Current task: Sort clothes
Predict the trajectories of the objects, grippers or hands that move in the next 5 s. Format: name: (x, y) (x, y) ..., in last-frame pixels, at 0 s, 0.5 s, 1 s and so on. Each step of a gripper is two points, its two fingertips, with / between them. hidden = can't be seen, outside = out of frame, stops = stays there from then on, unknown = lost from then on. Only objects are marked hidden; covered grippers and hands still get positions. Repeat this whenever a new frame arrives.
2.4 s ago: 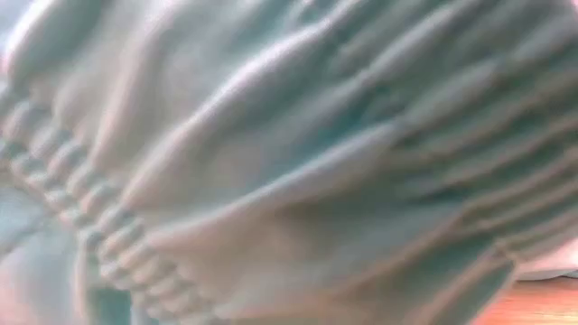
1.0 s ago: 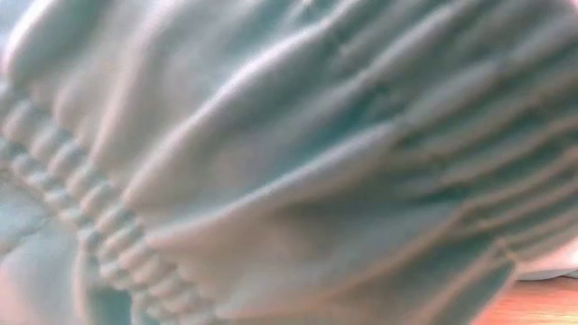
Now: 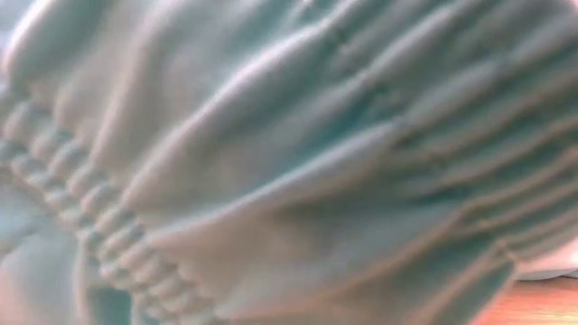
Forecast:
robot's left gripper: (146, 75)/(136, 65) (146, 75)/(136, 65) (146, 74)/(136, 64) (147, 37)/(139, 24) (170, 60)/(169, 49) (194, 142)/(197, 140) (196, 172)/(196, 172) (179, 70)/(179, 70) outside (275, 34)/(279, 32) (254, 3)/outside
robot's right gripper: (437, 105)/(439, 113) (437, 106)/(439, 113) (437, 105)/(439, 113) (437, 106)/(439, 113) (437, 106)/(439, 113) (437, 106)/(439, 113) (437, 105)/(439, 113) (437, 105)/(439, 112) (437, 104)/(439, 112) (437, 103)/(439, 111) (439, 61)/(437, 74)

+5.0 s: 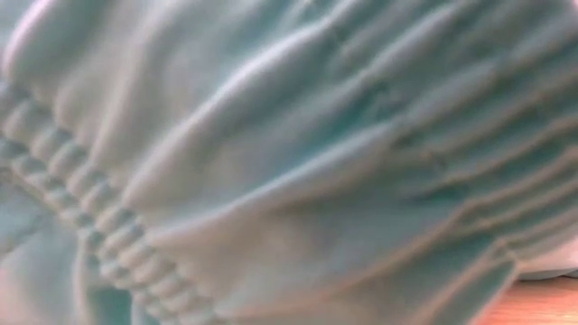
robot's left gripper: (254, 3)/outside (200, 14)/(202, 3) (175, 67)/(177, 56) (172, 80)/(174, 70) (169, 87)/(172, 78) (166, 91)/(169, 83) (165, 114)/(169, 107) (164, 139)/(171, 134) (158, 152)/(165, 150) (154, 185)/(159, 186) (162, 158)/(162, 158)
robot's right gripper: (439, 61)/(437, 74) (470, 49)/(466, 62) (514, 151)/(511, 153) (523, 218)/(519, 215) (514, 156)/(514, 156) (461, 9)/(461, 9) outside (353, 17)/(356, 21) (374, 8)/(382, 19) outside/(433, 7) (469, 43)/(474, 53)

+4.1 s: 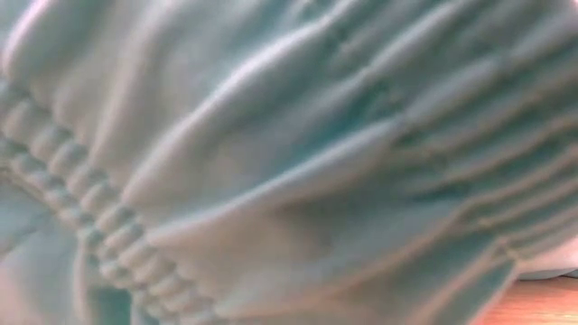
robot's left gripper: (157, 158)/(164, 157) (156, 186)/(158, 187) (157, 146)/(158, 146) (155, 70)/(155, 70) outside outside outside outside (297, 0)/outside (235, 11)/outside (189, 66)/(190, 58)
robot's right gripper: (385, 1)/(392, 13) outside/(439, 5) (477, 61)/(482, 71) (493, 121)/(495, 137) (486, 146)/(488, 160) (486, 149)/(488, 162) (489, 150)/(490, 164) (514, 145)/(511, 159) (569, 90)/(561, 101) outside outside

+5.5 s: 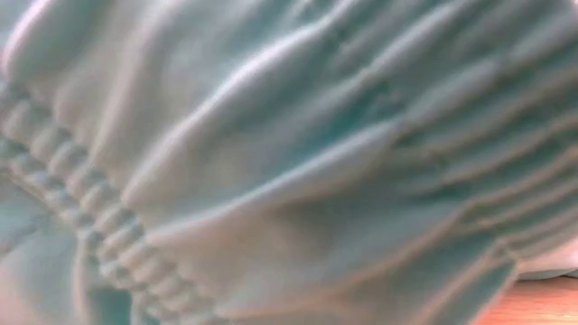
robot's left gripper: (174, 119)/(177, 115) (173, 129)/(178, 127) (174, 151)/(179, 150) (174, 153)/(180, 153) (162, 173)/(174, 173) (165, 204)/(174, 206) (189, 156)/(190, 156) (212, 41)/(212, 41) (270, 24)/(271, 22) (257, 49)/(262, 42) (244, 65)/(248, 58)
robot's right gripper: outside outside (374, 10)/(376, 11) (366, 42)/(374, 43) (435, 23)/(441, 31) (474, 67)/(480, 75) (481, 151)/(481, 163) (476, 176)/(477, 187) (474, 173)/(475, 185) (479, 170)/(477, 184) (478, 167)/(476, 182)

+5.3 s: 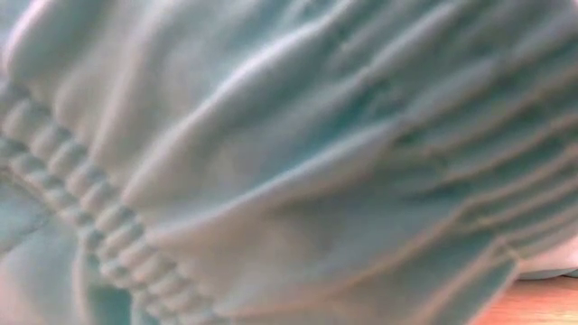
light blue garment: (280, 159) (280, 159) (280, 159) (284, 161) (286, 168) (279, 182) (273, 183) (262, 163) (244, 91) (260, 23) (291, 35)
robot's left gripper: (239, 70)/(243, 63) (233, 43)/(235, 34) (183, 43)/(182, 28) (181, 47)/(180, 32) (170, 52)/(168, 37) (161, 103)/(159, 90) (172, 188)/(172, 185) (225, 32)/(225, 31) outside outside outside
robot's right gripper: (479, 167)/(476, 182) (484, 148)/(469, 161) (455, 167)/(445, 179) (395, 197)/(394, 197) (346, 70)/(346, 70) (344, 19)/(344, 19) (340, 33)/(340, 33) (336, 24)/(336, 24) outside outside outside

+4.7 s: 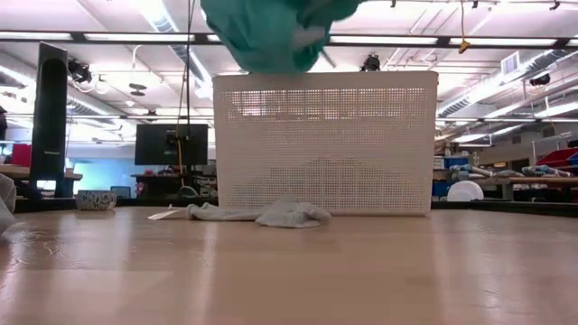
light blue garment: (276, 16) (299, 61) (316, 114) (320, 134) (321, 140) stops
gray sock: (262, 213) (262, 213) (262, 213) (262, 213) (262, 213) (262, 213) (262, 213) (246, 209) (255, 140) (304, 27) (331, 86)
robot's left gripper: outside outside (294, 49)/(295, 49) (290, 80)/(296, 74) (248, 35)/(252, 24) (210, 49)/(210, 33) (203, 78)/(202, 64) (201, 80)/(200, 65) (122, 133)/(117, 117) (97, 145)/(91, 130) (100, 145)/(94, 130)
robot's right gripper: outside outside (336, 68)/(337, 68) (345, 96)/(352, 103) (396, 11)/(398, 25) (431, 29)/(426, 46) (364, 143)/(364, 150) (272, 215)/(277, 215) (278, 57)/(278, 57) outside (330, 50)/(331, 50)

